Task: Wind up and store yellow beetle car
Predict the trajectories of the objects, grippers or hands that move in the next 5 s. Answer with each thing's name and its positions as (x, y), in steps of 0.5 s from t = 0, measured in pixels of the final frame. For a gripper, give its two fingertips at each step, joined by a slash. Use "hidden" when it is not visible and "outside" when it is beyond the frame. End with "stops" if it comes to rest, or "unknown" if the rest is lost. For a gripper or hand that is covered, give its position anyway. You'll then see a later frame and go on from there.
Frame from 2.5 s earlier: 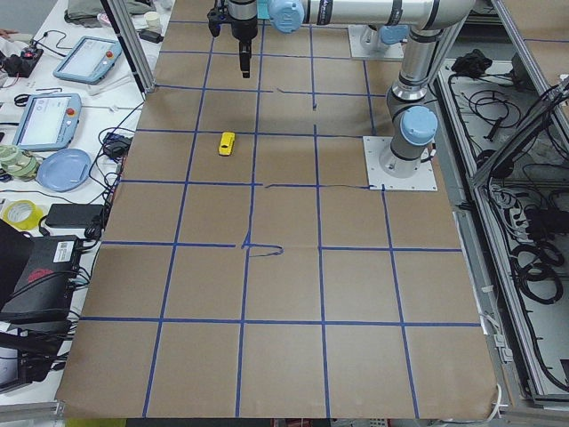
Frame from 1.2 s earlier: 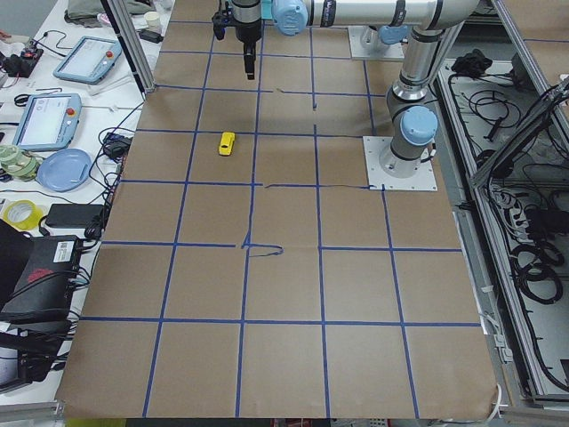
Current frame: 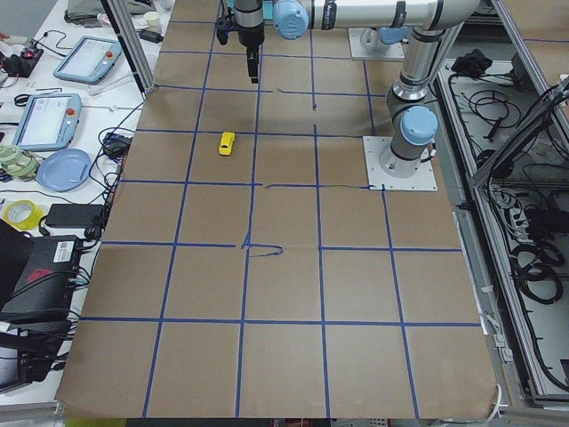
robot's left gripper: (256, 83)/(256, 65) (257, 84)/(257, 65) (255, 88)/(255, 69) (254, 91)/(247, 73) (245, 103)/(228, 90) (243, 121)/(221, 114) (244, 132)/(223, 128) (243, 141)/(222, 138) (240, 143)/(220, 140) (235, 144)/(216, 140) (233, 144)/(220, 142)

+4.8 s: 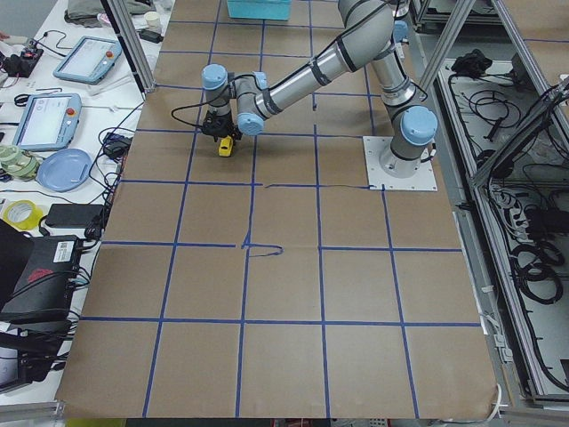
yellow beetle toy car: (227, 145) (225, 139) (227, 133) (229, 132) (230, 135) (230, 139) (230, 149) (230, 159) (230, 165) stops
robot's left gripper: (235, 144)/(216, 141) (231, 141)/(221, 139) (231, 129)/(221, 128) (236, 127)/(225, 127) (236, 129)/(226, 129) (236, 137)/(226, 137) (237, 146)/(226, 145) (236, 155)/(226, 154) (237, 164)/(226, 164) (238, 170)/(228, 170) (236, 165)/(224, 164)

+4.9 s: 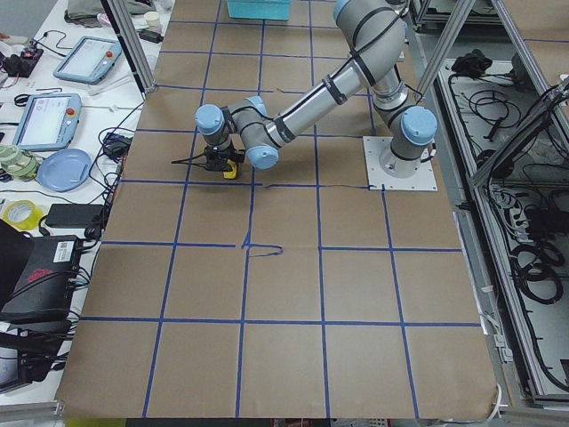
yellow beetle toy car: (230, 168) (234, 136) (236, 118) (236, 109) stops
robot's left gripper: (237, 167)/(225, 166) (237, 150)/(217, 148) (238, 140)/(218, 136) (242, 129)/(223, 122) (246, 116)/(231, 102) (255, 101)/(245, 84) (261, 97)/(257, 79) (266, 88)/(264, 71) (269, 80)/(268, 61) (270, 81)/(270, 61) (270, 84)/(270, 66)
robot's right gripper: outside outside outside outside outside outside outside outside (252, 7)/outside (247, 30)/(229, 24) (251, 67)/(229, 65)

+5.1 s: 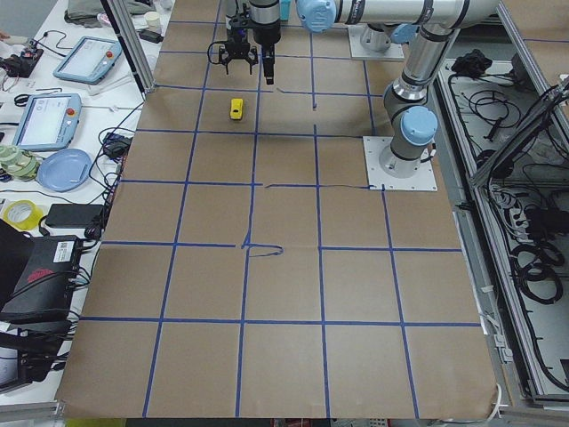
yellow beetle toy car: (236, 109) (236, 109) (236, 109) (237, 108) (235, 98) (230, 75) hidden hidden hidden hidden hidden
robot's right gripper: (250, 71)/(229, 70) (246, 93)/(225, 94) (248, 103)/(228, 105) (248, 106)/(229, 108) (242, 105)/(232, 106) (236, 85)/(226, 86) (233, 47)/(223, 46) (236, 8)/(227, 7) outside outside outside

